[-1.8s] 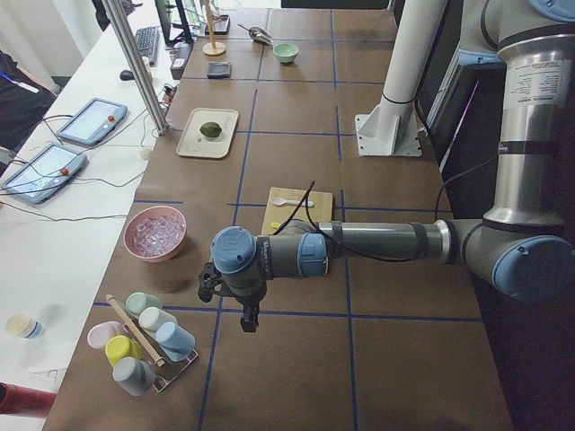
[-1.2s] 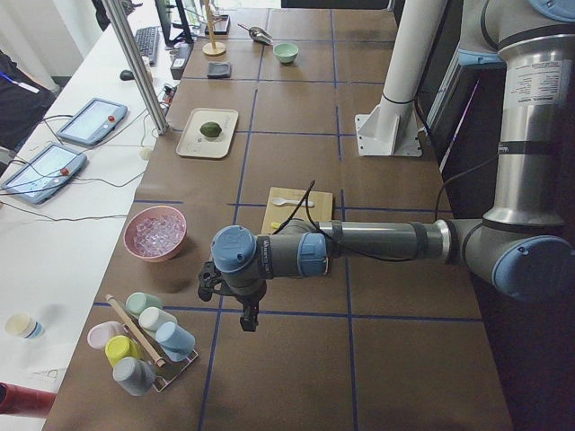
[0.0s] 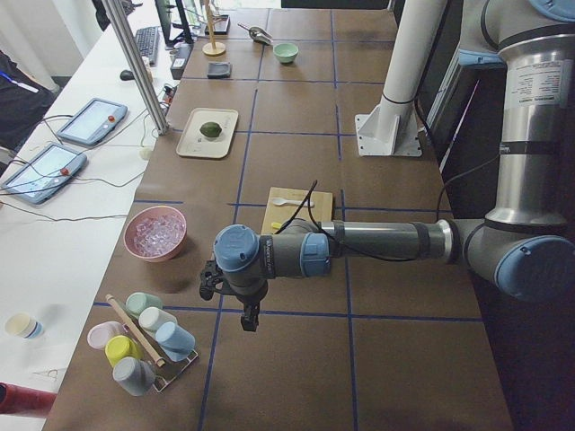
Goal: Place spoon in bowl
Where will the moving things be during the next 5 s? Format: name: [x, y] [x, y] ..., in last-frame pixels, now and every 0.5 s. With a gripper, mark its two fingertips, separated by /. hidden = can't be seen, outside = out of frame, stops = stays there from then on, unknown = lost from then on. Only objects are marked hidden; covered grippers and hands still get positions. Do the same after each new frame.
green bowl: [286, 53] [286, 53] [286, 53] [286, 53] [285, 52] [285, 51] [285, 58] [284, 75] [283, 92] [285, 106] [287, 116]
robot's right gripper: [285, 6]/outside [281, 17]/[284, 12] [282, 37]/[285, 31] [286, 47]/[288, 40] [288, 50]/[289, 43] [288, 49]/[288, 48] [283, 39]/[283, 39] [275, 43]/[275, 42] [285, 82]/[285, 82] [288, 103]/[289, 103] [291, 112]/[291, 111]

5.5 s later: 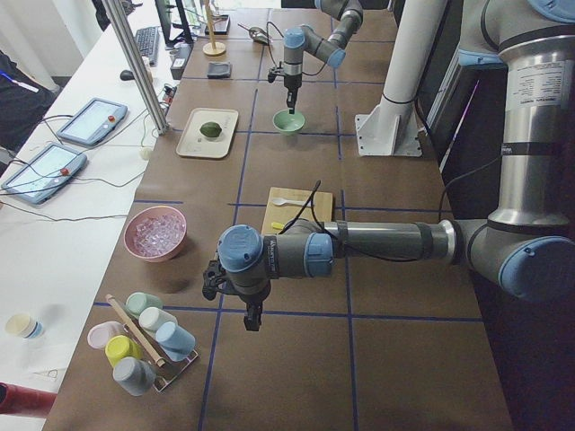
robot's left gripper: [257, 323]/[263, 289] [257, 323]/[263, 289] [248, 294]/[257, 263] [265, 223]/[271, 198] [282, 205]/[286, 184] [284, 211]/[287, 191] [290, 213]/[292, 195] [291, 214]/[293, 198] [291, 212]/[293, 197] [291, 210]/[292, 199] [292, 206]/[292, 203]
robot's right gripper: [292, 116]/[293, 115] [290, 117]/[293, 110] [287, 111]/[291, 101] [277, 88]/[280, 77] [271, 66]/[271, 55] [269, 48]/[268, 38] stops

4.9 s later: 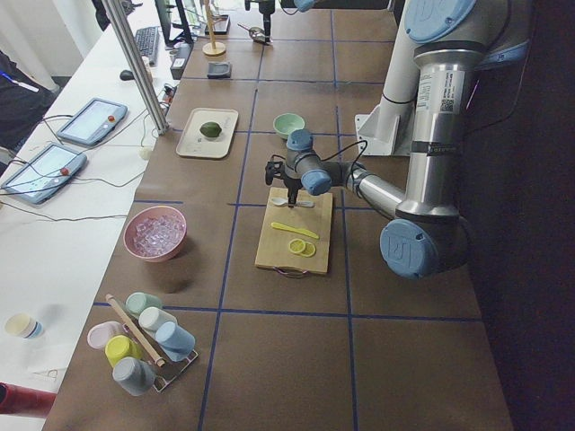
white spoon: [292, 202] [294, 192] [295, 170] [295, 133] [296, 125] [296, 116] [296, 119] [296, 124] stops
robot's left gripper: [291, 208]/[292, 202] [293, 204]/[293, 201] [295, 167]/[295, 164] [300, 127]/[299, 125] [299, 118]/[298, 116] [298, 119]/[297, 116] [299, 123]/[296, 113] [298, 124]/[294, 109] [279, 145]/[281, 128] [256, 195]/[263, 173] [246, 247]/[256, 221]
robot's right gripper: [268, 44]/[267, 34] [268, 44]/[267, 34] [268, 44]/[267, 34] [268, 44]/[268, 34] [269, 44]/[268, 34] [269, 43]/[268, 34] [269, 43]/[268, 33] [269, 43]/[268, 33] [271, 29]/[270, 21] [283, 7]/outside [289, 3]/outside

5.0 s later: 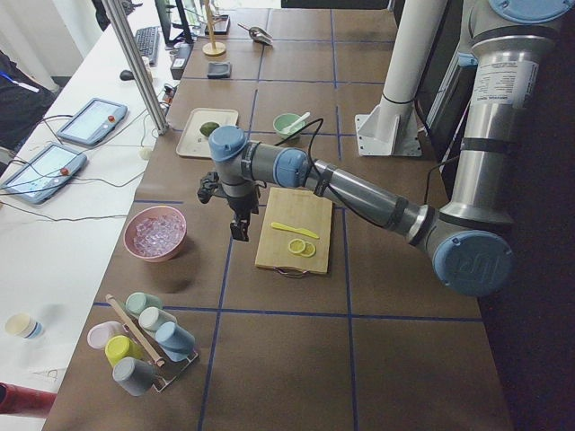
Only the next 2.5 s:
robot's left gripper: [246, 246]/[256, 221] [253, 286]/[262, 257] [251, 314]/[259, 283] [252, 319]/[258, 286] stops

